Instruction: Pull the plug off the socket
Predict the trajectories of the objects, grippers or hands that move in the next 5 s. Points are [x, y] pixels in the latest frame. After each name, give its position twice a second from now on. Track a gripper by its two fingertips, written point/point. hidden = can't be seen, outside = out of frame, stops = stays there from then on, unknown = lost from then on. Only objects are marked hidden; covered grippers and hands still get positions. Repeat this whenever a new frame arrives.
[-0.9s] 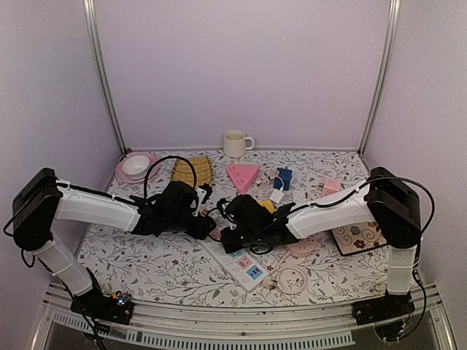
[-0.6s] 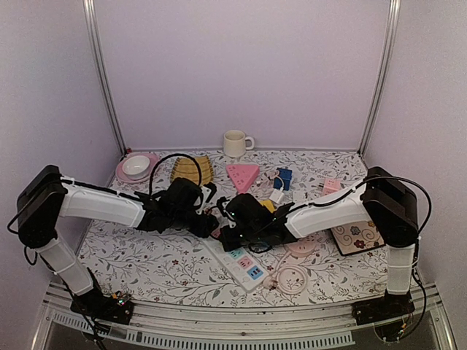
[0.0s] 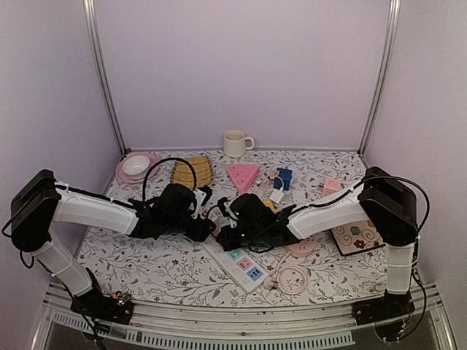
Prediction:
white cube plug adapter: [208, 223] [211, 225] [210, 220] [206, 210] [199, 198] [208, 193] [224, 196] [225, 198] [219, 198] [209, 198] [209, 198]
robot's left gripper: [200, 220]/[215, 228] [203, 223]/[218, 232] [203, 218]/[218, 224] [200, 204]/[216, 210] [179, 196]/[196, 197] [202, 196]/[216, 195] [217, 198]/[230, 197] [218, 203]/[231, 201] [212, 196]/[231, 194] [198, 191]/[220, 192] [165, 182]/[190, 182]
robot's right gripper: [218, 240]/[219, 239] [218, 240]/[219, 240] [219, 238]/[220, 238] [223, 238]/[223, 238] [232, 220]/[235, 219] [250, 208]/[268, 205] [261, 205]/[287, 201] [272, 204]/[298, 202] [273, 202]/[301, 200] [280, 197]/[307, 196] [322, 179]/[346, 185]

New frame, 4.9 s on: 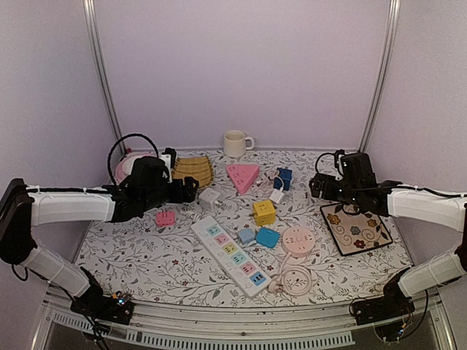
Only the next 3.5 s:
robot's left gripper: [173, 184]/[197, 184] [136, 178]/[162, 174] [117, 185]/[143, 179] [100, 186]/[124, 179] [95, 187]/[120, 183] [101, 185]/[126, 183] [104, 180]/[128, 179] [104, 180]/[128, 179]
robot's right gripper: [311, 183]/[335, 188] [352, 168]/[375, 177] [366, 182]/[389, 191] [357, 179]/[381, 182] stops

